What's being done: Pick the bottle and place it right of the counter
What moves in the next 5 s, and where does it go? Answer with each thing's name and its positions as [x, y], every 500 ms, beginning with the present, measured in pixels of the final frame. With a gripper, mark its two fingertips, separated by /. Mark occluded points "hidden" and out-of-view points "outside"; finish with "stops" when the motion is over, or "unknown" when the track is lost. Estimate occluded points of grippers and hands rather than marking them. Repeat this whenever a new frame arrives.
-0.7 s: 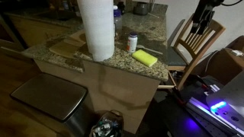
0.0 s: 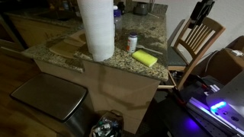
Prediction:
gripper: [197, 25]/[191, 28] [191, 24]/[185, 24] [177, 16]/[173, 14] [175, 20]/[176, 18] outside outside [145, 18]/[147, 17] [142, 22]/[143, 23] [134, 33]/[134, 38] [134, 33]/[134, 38] [136, 37]/[135, 42]

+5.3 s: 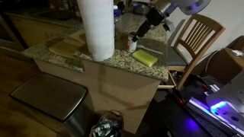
small white bottle with orange label and dark cap: [132, 43] [132, 43] [132, 41] [132, 37] [133, 33] [146, 13] [153, 0] [150, 6] [147, 11] [145, 15] [143, 23]
gripper: [136, 37]/[134, 42] [134, 35]/[133, 41] [132, 39]/[132, 42] [133, 37]/[132, 41] [135, 29]/[131, 32] [149, 9]/[145, 8] outside outside [153, 7]/[147, 6] [148, 12]/[142, 11] [144, 23]/[139, 23]

